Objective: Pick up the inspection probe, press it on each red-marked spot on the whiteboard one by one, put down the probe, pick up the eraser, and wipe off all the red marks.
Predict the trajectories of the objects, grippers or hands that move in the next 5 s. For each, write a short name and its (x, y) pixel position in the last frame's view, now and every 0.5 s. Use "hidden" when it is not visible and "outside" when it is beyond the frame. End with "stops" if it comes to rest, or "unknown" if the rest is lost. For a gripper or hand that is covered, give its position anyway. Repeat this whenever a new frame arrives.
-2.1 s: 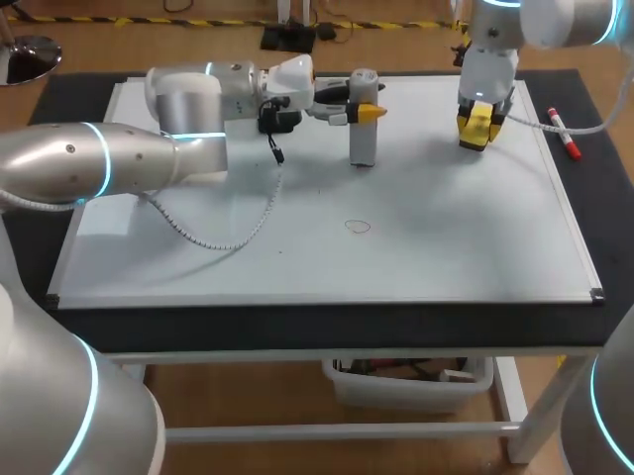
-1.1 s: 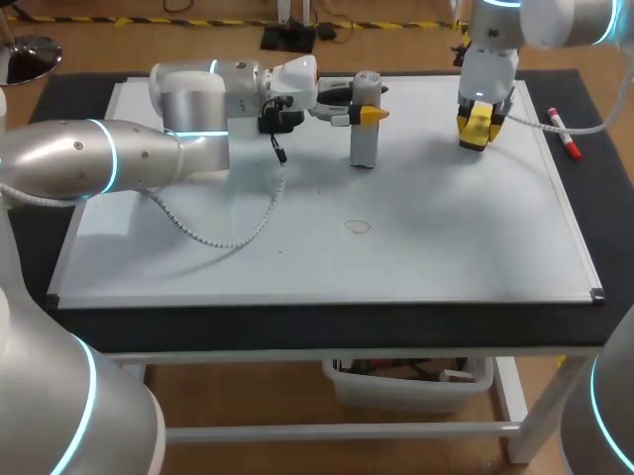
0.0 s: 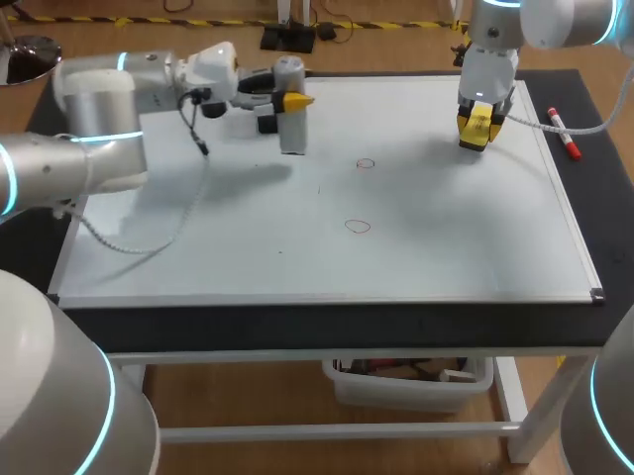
grey inspection probe: (291, 105) (227, 120) (197, 134) (193, 137) stops
yellow whiteboard eraser: (477, 127) (477, 127) (475, 127) (441, 135) (400, 145) (371, 153) (367, 157) (370, 158) (383, 157) (403, 148) (413, 140)
robot's left gripper: (305, 83) (237, 95) (202, 111) stops
robot's right gripper: (479, 132) (479, 132) (479, 132) (431, 147) (387, 155) (370, 159) (366, 163) (368, 166) (383, 163) (400, 158) (442, 136)

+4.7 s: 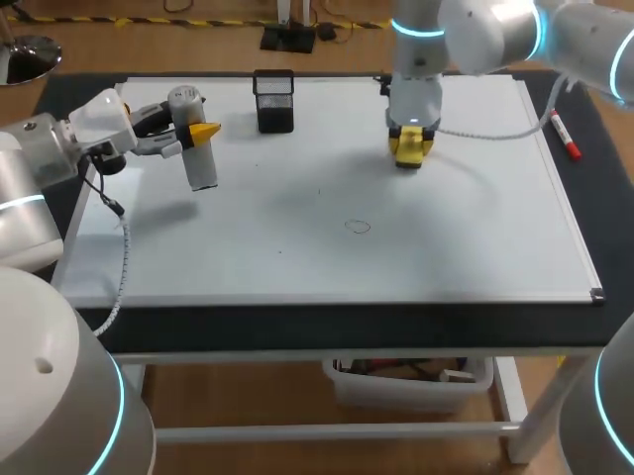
grey inspection probe: (194, 139) (194, 139) (194, 139) (194, 139) (194, 139) (194, 139) (194, 139) (194, 139) (194, 139) (200, 141) (228, 153)
yellow whiteboard eraser: (410, 143) (415, 137) (419, 131) (376, 145) (362, 153) (362, 160) (376, 157) (398, 150) (427, 131) (451, 115) (451, 115)
robot's right gripper: (411, 150) (453, 132) (418, 137) (376, 150) (362, 157) (363, 166) (379, 163) (399, 155) (430, 128) (452, 120) (452, 120)

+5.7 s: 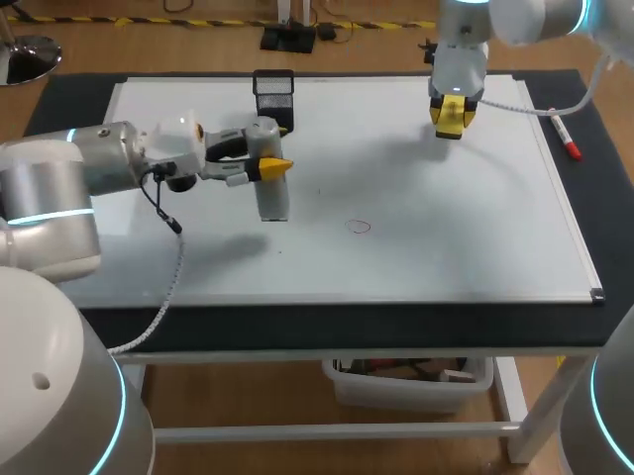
grey inspection probe: (268, 169) (319, 176) (350, 182) (355, 182) (355, 186) (353, 179) (320, 157) (266, 129) (221, 121) (207, 120) (207, 120)
yellow whiteboard eraser: (452, 115) (452, 115) (452, 115) (452, 115) (452, 115) (452, 115) (452, 115) (452, 115) (452, 115) (452, 115) (427, 146)
robot's left gripper: (282, 145) (339, 152) (370, 160) (373, 161) (372, 165) (372, 163) (343, 131) (283, 106) (228, 96) (217, 95) (217, 95)
robot's right gripper: (452, 120) (452, 120) (452, 120) (452, 120) (452, 120) (452, 120) (452, 120) (452, 120) (452, 120) (452, 120) (428, 152)

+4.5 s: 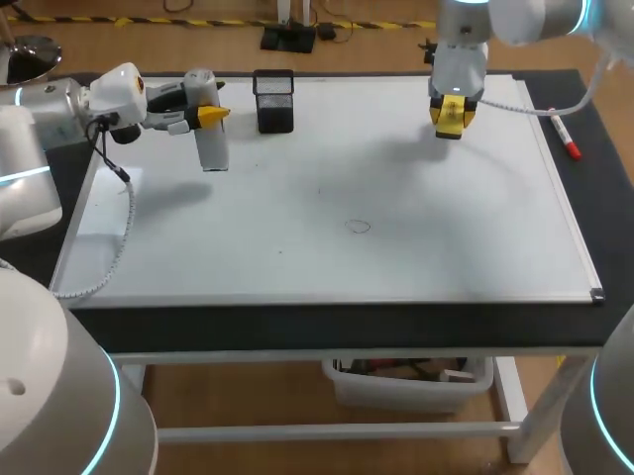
yellow whiteboard eraser: (452, 115) (427, 146) (388, 183) (356, 211) (351, 214) (351, 215) (374, 212) (389, 199) (399, 173) (399, 155) (392, 134)
robot's right gripper: (452, 120) (428, 152) (390, 188) (359, 214) (343, 224) (352, 220) (377, 217) (389, 212) (402, 174) (400, 169) (392, 139)

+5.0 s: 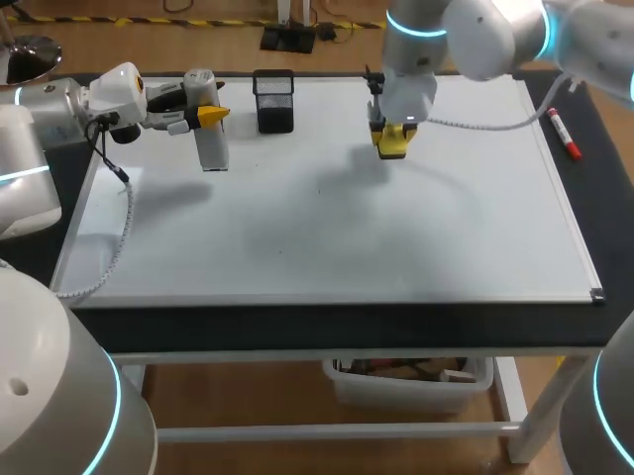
grey inspection probe: (207, 120) (207, 120) (207, 120) (207, 120) (207, 120) (207, 120) (207, 118) (209, 106) (221, 57) (245, 28) (266, 25)
robot's left gripper: (217, 95) (217, 95) (217, 95) (217, 95) (217, 95) (217, 95) (217, 95) (218, 83) (233, 31) (257, 4) (278, 5)
robot's right gripper: (392, 139) (385, 130) (389, 130) (388, 133) (407, 119) (431, 92) (442, 73) stops

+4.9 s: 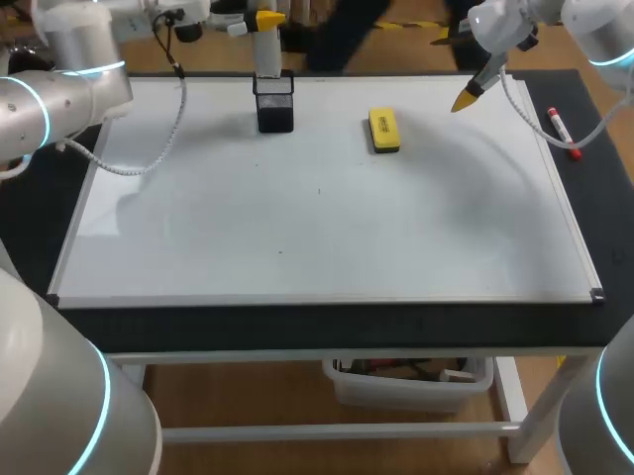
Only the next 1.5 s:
grey inspection probe: (266, 23) (268, 36) (270, 49) (273, 63)
robot's left gripper: (276, 3) (280, 14) (282, 26) (285, 39)

